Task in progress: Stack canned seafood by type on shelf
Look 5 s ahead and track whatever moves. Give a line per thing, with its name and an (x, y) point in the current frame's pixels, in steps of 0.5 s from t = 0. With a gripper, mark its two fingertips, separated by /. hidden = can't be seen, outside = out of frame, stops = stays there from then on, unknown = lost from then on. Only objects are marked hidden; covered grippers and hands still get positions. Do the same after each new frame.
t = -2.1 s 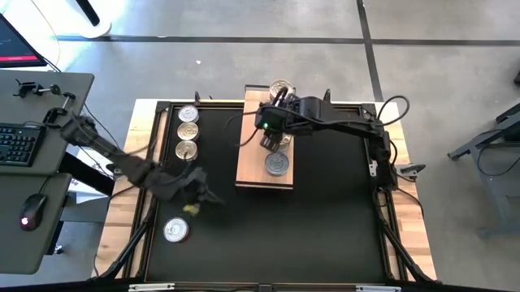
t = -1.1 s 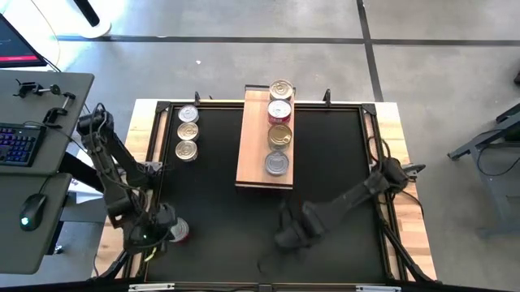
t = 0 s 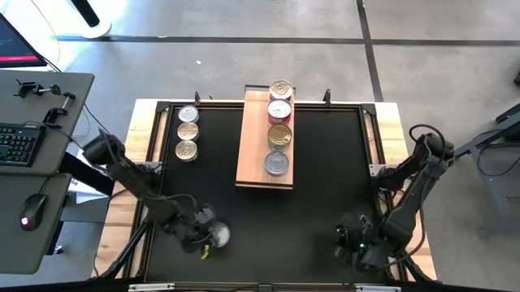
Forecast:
red can with silver lid: (217, 234) (262, 233) (274, 234) (274, 236) (267, 239) hidden hidden hidden hidden hidden hidden
left gripper: (223, 225)/(211, 245) (269, 223)/(256, 243) (279, 225)/(266, 245) (278, 226)/(267, 247) (271, 229)/(262, 250) (252, 239)/(242, 260) (233, 248)/(221, 269) (222, 252)/(210, 273) (218, 250)/(206, 272) (214, 249)/(201, 272) (213, 239)/(201, 260)
right gripper: (337, 229)/(343, 257) (310, 229)/(318, 256) (292, 225)/(301, 253) (280, 226)/(288, 254) (270, 227)/(276, 252) (273, 222)/(280, 245) (276, 217)/(283, 239) (276, 215)/(284, 236) (275, 215)/(282, 236) (273, 215)/(281, 236) (273, 152)/(277, 173)

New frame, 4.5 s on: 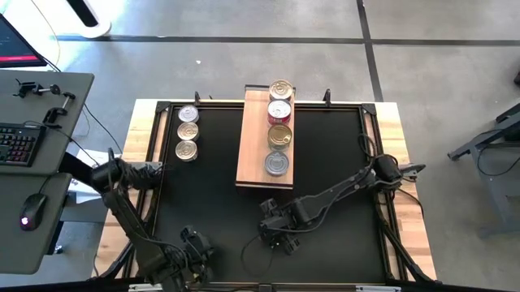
left gripper: (214, 249)/(201, 272) (213, 239)/(201, 260) (212, 230)/(201, 248) (218, 229)/(214, 237) (221, 229)/(220, 232) (222, 230)/(220, 232) (221, 230)/(220, 233) (221, 231)/(219, 233) (211, 206)/(209, 214) (195, 144)/(192, 165) (190, 140)/(189, 164)
right gripper: (273, 215)/(281, 236) (273, 152)/(277, 173) (274, 90)/(272, 110) (277, 95)/(276, 115) (279, 97)/(277, 117) (279, 97)/(277, 119) (280, 96)/(278, 121) (280, 96)/(278, 123) (284, 104)/(282, 134) (281, 139)/(282, 168) (287, 172)/(293, 201)

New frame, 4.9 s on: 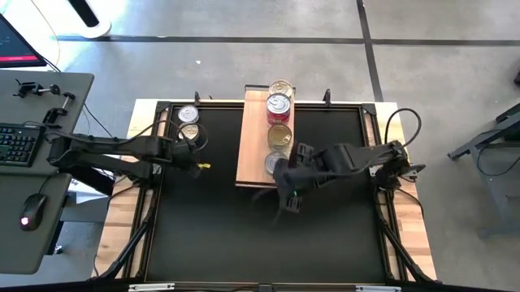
blue can with gold lid: (186, 151) (186, 151) (188, 150) (192, 153) (208, 197) (230, 226) (262, 233) (287, 238) (287, 238) (285, 239) (279, 239)
left gripper: (191, 140)/(189, 164) (188, 141)/(188, 162) (189, 141)/(188, 161) (194, 144)/(191, 165) (212, 188)/(204, 208) (235, 216)/(224, 236) (266, 222)/(255, 243) (290, 227)/(280, 248) (290, 227)/(280, 248) (287, 228)/(279, 250) (281, 228)/(274, 249)
right gripper: (282, 164)/(287, 193) (309, 207)/(318, 234) (305, 223)/(313, 240) (304, 228)/(311, 242) (302, 228)/(311, 246) (301, 229)/(312, 250) (303, 231)/(313, 253) (303, 231)/(312, 256) (297, 229)/(305, 255) (288, 229)/(297, 254) (280, 228)/(286, 251)

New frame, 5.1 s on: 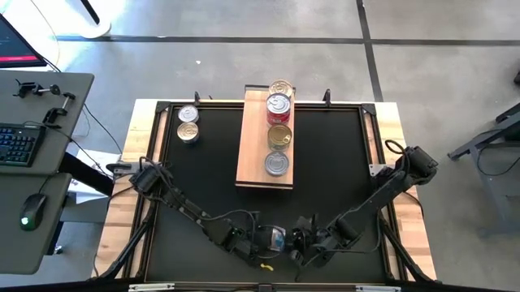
blue can with gold lid: (277, 238) (277, 235) hidden hidden hidden hidden hidden (279, 212) (290, 144) (294, 91) (287, 77)
left gripper: (279, 228)/(273, 249) (251, 234)/(239, 264) (236, 227)/(225, 251) (220, 220)/(212, 238) (218, 225)/(214, 233) (218, 228)/(216, 231) (218, 227)/(216, 230) (223, 217)/(221, 219) (235, 186)/(234, 188) (247, 152)/(246, 155) (256, 123)/(256, 126)
right gripper: (279, 228)/(284, 250) (277, 225)/(283, 246) (276, 222)/(283, 242) (274, 219)/(283, 239) (273, 219)/(282, 239) (273, 219)/(282, 240) (274, 220)/(283, 241) (276, 209)/(283, 230) (290, 135)/(291, 154) (295, 83)/(294, 97) (290, 71)/(289, 78)

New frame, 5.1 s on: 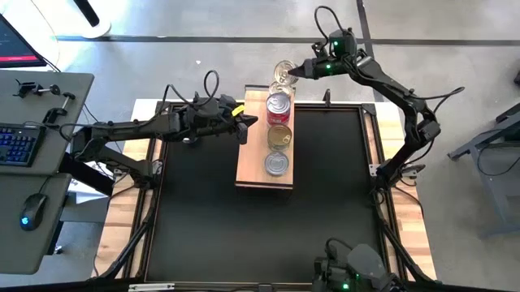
blue can with gold lid: (286, 74) (283, 77) (280, 80) stops
blue can with gold lid: (188, 132) (188, 132) (188, 132) (188, 132) (188, 132) (188, 132) (188, 132) (188, 132) (189, 134) (197, 144) (208, 184)
left gripper: (258, 118)/(258, 120) (257, 119)/(257, 121) (256, 120)/(256, 123) (254, 122)/(254, 124) (245, 118)/(244, 124) (236, 114)/(234, 124) (227, 110)/(224, 124) (208, 118)/(207, 135) (194, 125)/(194, 145) (200, 134)/(199, 155) (212, 175)/(205, 195)
right gripper: (289, 68)/(288, 75) (286, 71)/(284, 78) (282, 75)/(281, 81) (279, 78)/(277, 84) (284, 70)/(283, 75) (288, 62)/(288, 67) (293, 54)/(294, 58) (302, 66)/(305, 76) (307, 77)/(313, 92) (299, 86)/(311, 103) (293, 102)/(309, 116)

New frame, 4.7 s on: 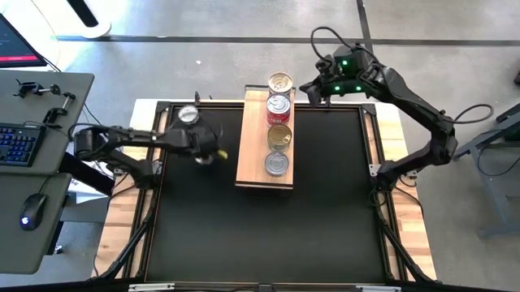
blue can with gold lid: (204, 154) (210, 204) (215, 238) (233, 243) (250, 247) (258, 249) stops
left gripper: (206, 144)/(204, 165) (215, 195)/(206, 215) (220, 229)/(209, 248) (236, 232)/(226, 253) (252, 236)/(244, 257) (260, 238)/(252, 260) (258, 239)/(250, 261) (255, 240)/(249, 262) (245, 237)/(237, 263) (233, 248)/(223, 273) (242, 250)/(233, 274)
right gripper: (299, 87)/(312, 105) (288, 113)/(306, 123) (279, 173)/(296, 187) (275, 198)/(288, 217) (270, 224)/(279, 246) (267, 235)/(275, 259) (262, 238)/(270, 260) (257, 241)/(264, 262) stops

